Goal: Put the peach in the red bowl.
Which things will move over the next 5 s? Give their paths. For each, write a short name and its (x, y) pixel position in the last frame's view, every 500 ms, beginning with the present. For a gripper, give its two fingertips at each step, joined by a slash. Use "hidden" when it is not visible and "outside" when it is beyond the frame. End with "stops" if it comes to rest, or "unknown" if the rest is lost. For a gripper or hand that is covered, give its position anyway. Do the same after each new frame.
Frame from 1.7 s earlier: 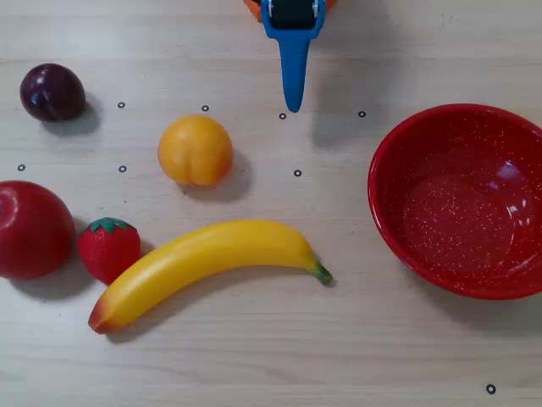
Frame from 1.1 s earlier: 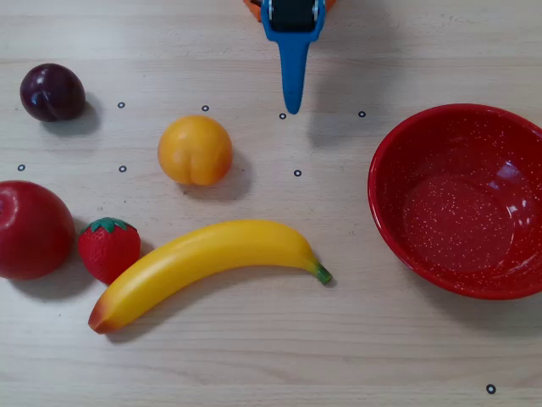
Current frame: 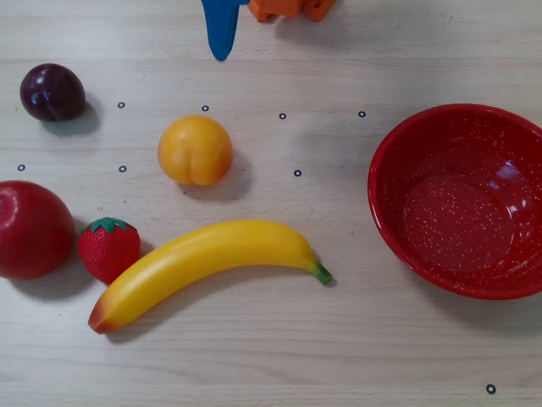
blue gripper: (221, 59)/(229, 36) (187, 110)/(204, 53) (179, 147)/(198, 75) (189, 170)/(202, 100) (198, 190)/(205, 121) (199, 205)/(205, 133) (195, 212)/(205, 138) (187, 211)/(205, 138) (185, 209)/(205, 138) (186, 205)/(204, 137) (187, 200)/(204, 137)

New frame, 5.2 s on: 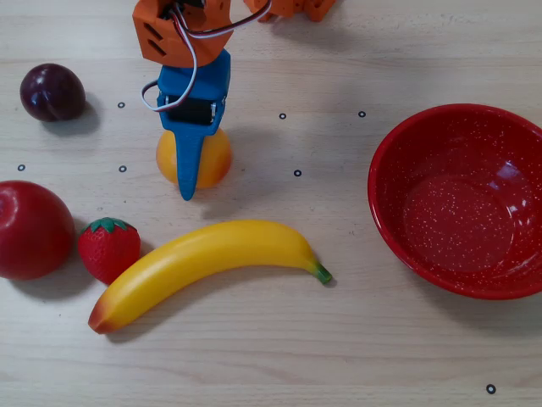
yellow-orange peach: (194, 154) (193, 142) (300, 110) (406, 78) (488, 75) (477, 176) (490, 228) (500, 237) (509, 220) (508, 224) (506, 228)
blue gripper: (187, 198)/(203, 137) (185, 186)/(202, 127) (313, 148)/(297, 99) (440, 111)/(392, 71) (539, 105)/(465, 71) (528, 198)/(453, 161) (534, 188)/(458, 158) (470, 124)/(447, 119) (333, 84)/(331, 80) (319, 93)/(317, 89) (305, 103)/(304, 97)

